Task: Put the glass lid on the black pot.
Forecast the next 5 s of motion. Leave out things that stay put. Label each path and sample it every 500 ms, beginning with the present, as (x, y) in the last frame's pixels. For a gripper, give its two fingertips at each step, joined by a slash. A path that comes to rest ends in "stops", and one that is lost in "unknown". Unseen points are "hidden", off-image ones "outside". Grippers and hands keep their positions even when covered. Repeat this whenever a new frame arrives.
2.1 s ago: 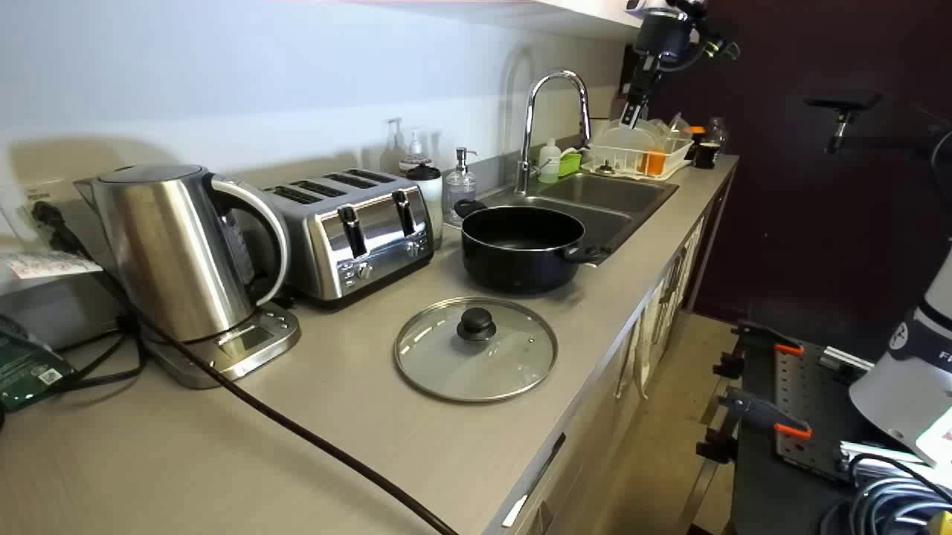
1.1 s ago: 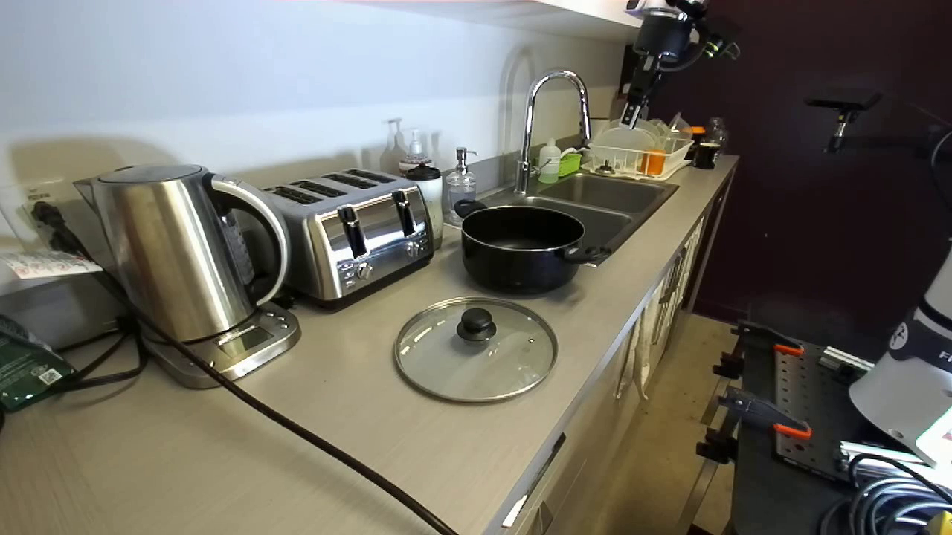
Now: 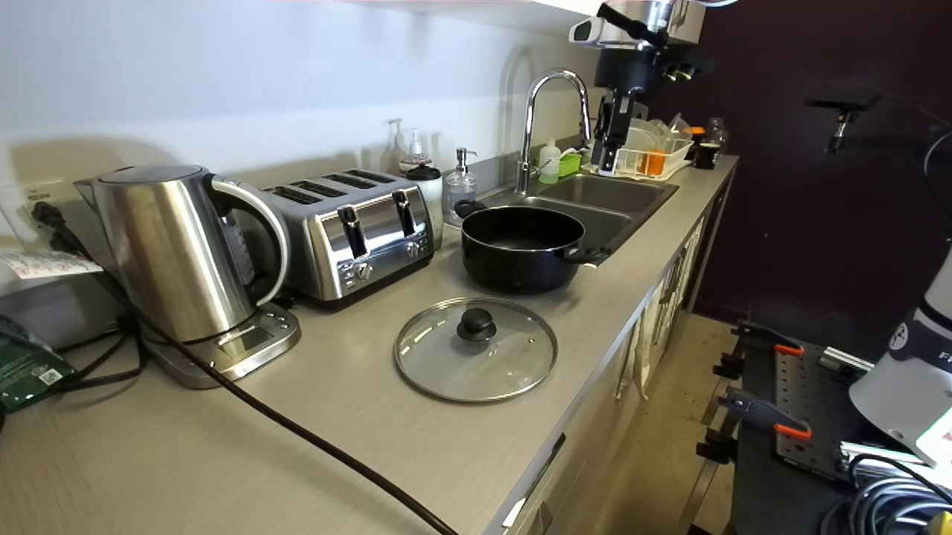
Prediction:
glass lid with black knob: (476, 348) (476, 348) (476, 348) (476, 348) (476, 348) (471, 346) (469, 351) (471, 337) (483, 287) (504, 234) (518, 214)
gripper: (596, 164)/(603, 175) (568, 205)/(588, 226) (531, 246)/(558, 273) (495, 280)/(523, 308) (473, 303)/(501, 332) (468, 311)/(483, 327) (467, 313)/(482, 329) (467, 299)/(485, 317) (482, 251)/(500, 268) (504, 195)/(517, 210) (529, 177)/(537, 188)

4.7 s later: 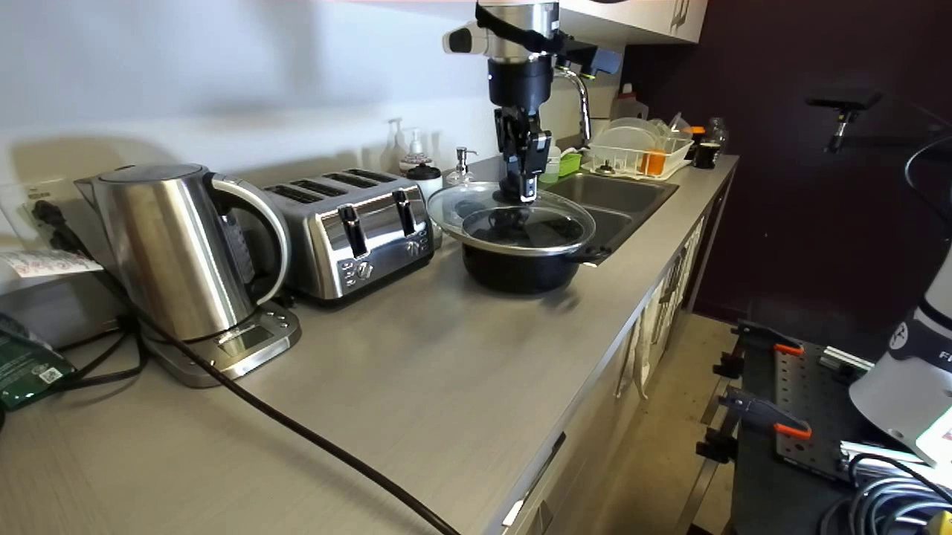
glass lid with black knob: (510, 217) (522, 212) (534, 207) (528, 214) (520, 220) stops
gripper: (513, 186)/(524, 199) (536, 175)/(542, 185) (544, 181)/(545, 190) (534, 193)/(534, 202) (527, 198)/(525, 207) stops

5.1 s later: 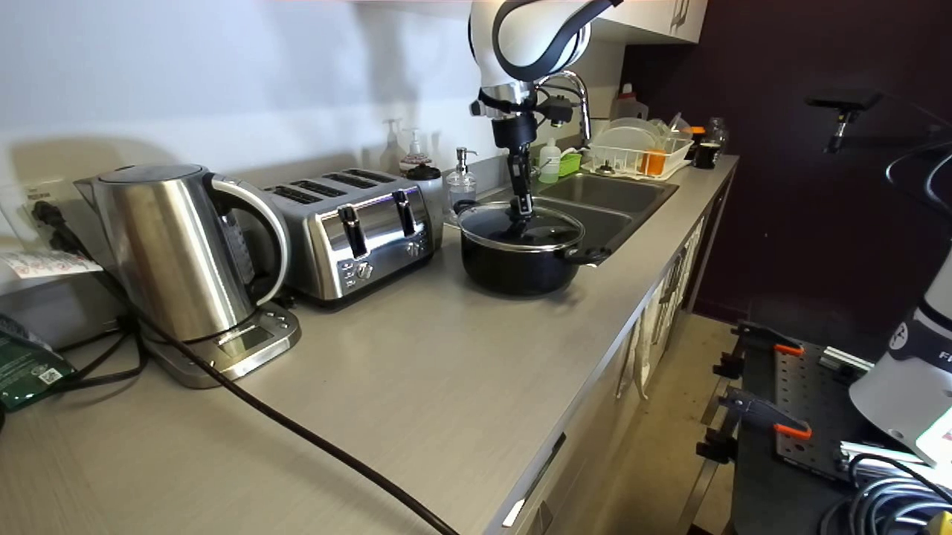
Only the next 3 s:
gripper: (528, 204)/(527, 213) (532, 204)/(532, 213) (533, 204)/(533, 213) (536, 205)/(536, 214) (541, 207)/(541, 216) (539, 201)/(539, 214) (536, 180)/(538, 197)

